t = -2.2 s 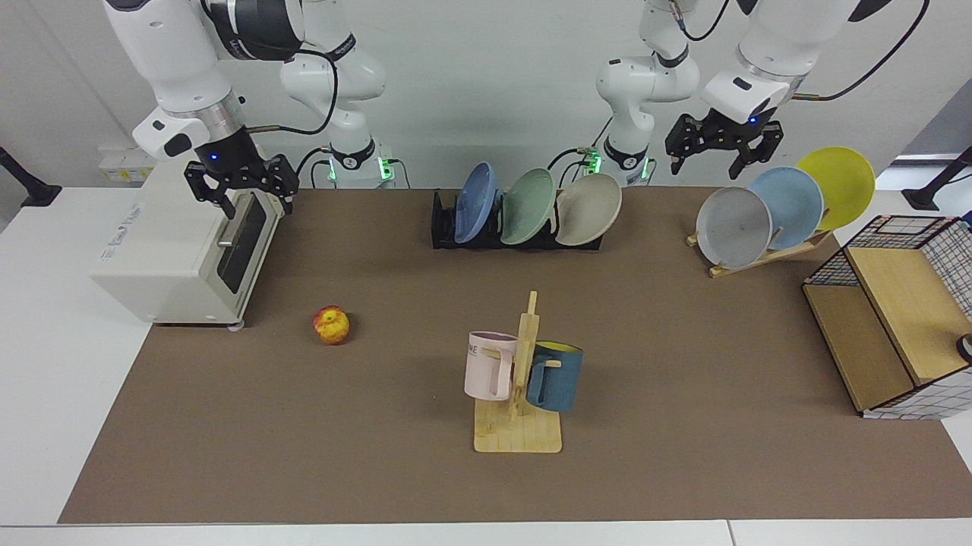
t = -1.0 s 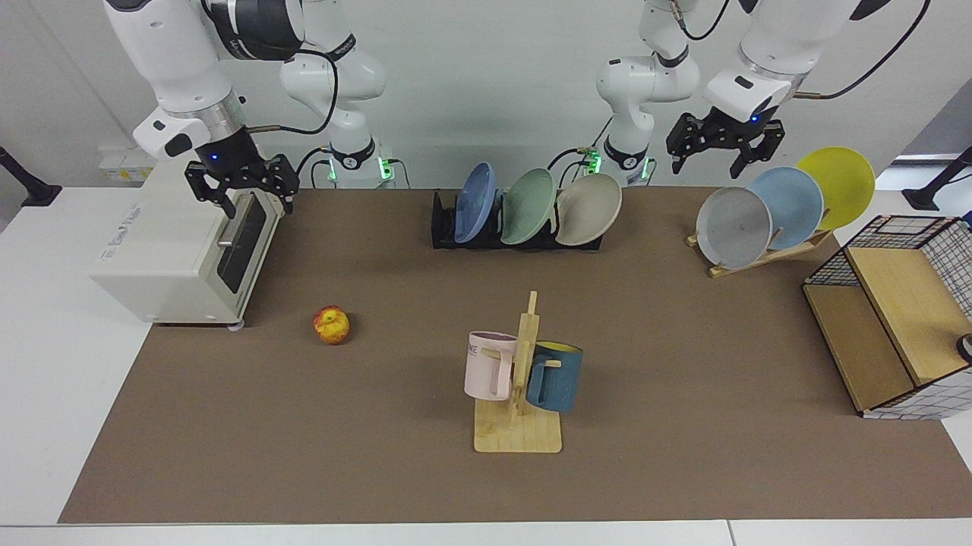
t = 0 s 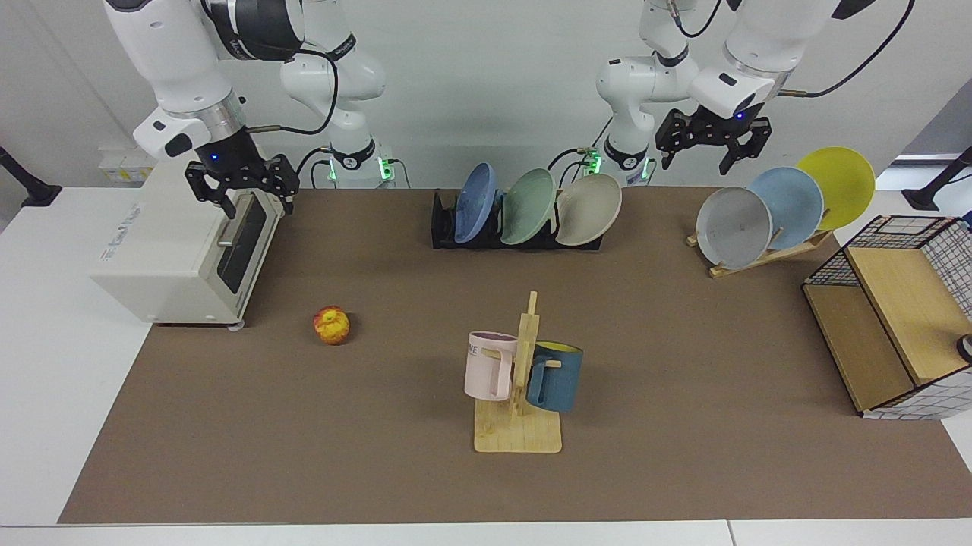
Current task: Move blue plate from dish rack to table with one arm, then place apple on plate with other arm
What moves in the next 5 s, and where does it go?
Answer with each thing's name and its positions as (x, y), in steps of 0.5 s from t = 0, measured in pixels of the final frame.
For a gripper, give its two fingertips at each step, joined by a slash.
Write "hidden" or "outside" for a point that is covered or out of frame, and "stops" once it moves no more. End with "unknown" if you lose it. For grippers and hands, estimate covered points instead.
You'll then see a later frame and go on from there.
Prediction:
blue plate: (475, 202) (475, 202) (475, 202) (475, 202) (475, 202) (475, 203) (471, 205) (471, 202) (487, 205) (514, 224) (527, 263)
right gripper: (664, 168)/(723, 174) (600, 166)/(656, 176) (535, 171)/(585, 184) (512, 170)/(558, 184) (471, 177)/(512, 190) (464, 181)/(504, 193) (468, 186)/(490, 192) (476, 182)/(487, 186) (496, 183)/(506, 187) (525, 197)/(535, 203) (545, 237)/(551, 244)

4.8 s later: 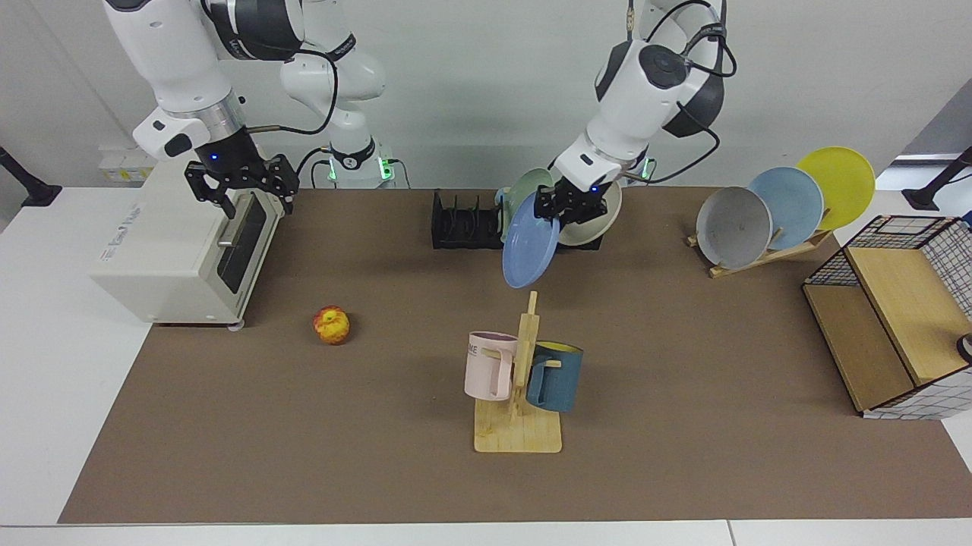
blue plate: (530, 240) (524, 289) (511, 293) (508, 300) (504, 305) (497, 305) stops
red-yellow apple: (331, 325) (331, 325) (331, 325) (331, 325) (331, 325) (331, 325) (331, 325) (331, 325) (329, 326) (331, 326) (374, 304)
left gripper: (231, 217)/(289, 212) (231, 217)/(289, 212) (231, 217)/(289, 212) (236, 216)/(295, 211) (237, 217)/(296, 213) (278, 287)/(332, 282) (303, 328)/(353, 322) (308, 336)/(356, 330) (311, 337)/(351, 332) (315, 337)/(351, 332) (356, 312)/(394, 308)
right gripper: (542, 211)/(550, 217) (548, 268)/(553, 276) (543, 278)/(546, 286) (540, 290)/(543, 297) (521, 305)/(542, 322) (525, 302)/(554, 319) (527, 297)/(561, 315) (536, 276)/(575, 292) (572, 242)/(619, 253) (603, 222)/(656, 231) (647, 204)/(705, 213)

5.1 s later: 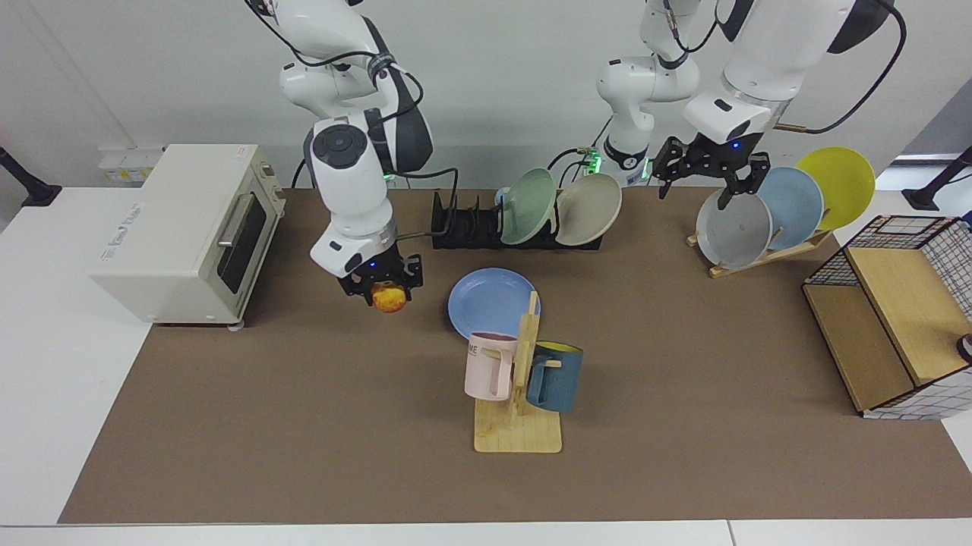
red-yellow apple: (389, 296) (478, 283) (490, 293) stops
left gripper: (371, 303)/(409, 299) (460, 290)/(497, 286) (474, 301)/(509, 296) (480, 303)/(515, 299) (472, 304)/(517, 298) (395, 301)/(445, 296) (251, 277)/(306, 272) (219, 233)/(278, 228) (220, 223)/(281, 218) stops
right gripper: (661, 199)/(720, 208) (669, 186)/(727, 195) (670, 181)/(728, 189) (673, 181)/(730, 188) (677, 179)/(736, 187) (683, 182)/(742, 190) (692, 187)/(751, 194) stops

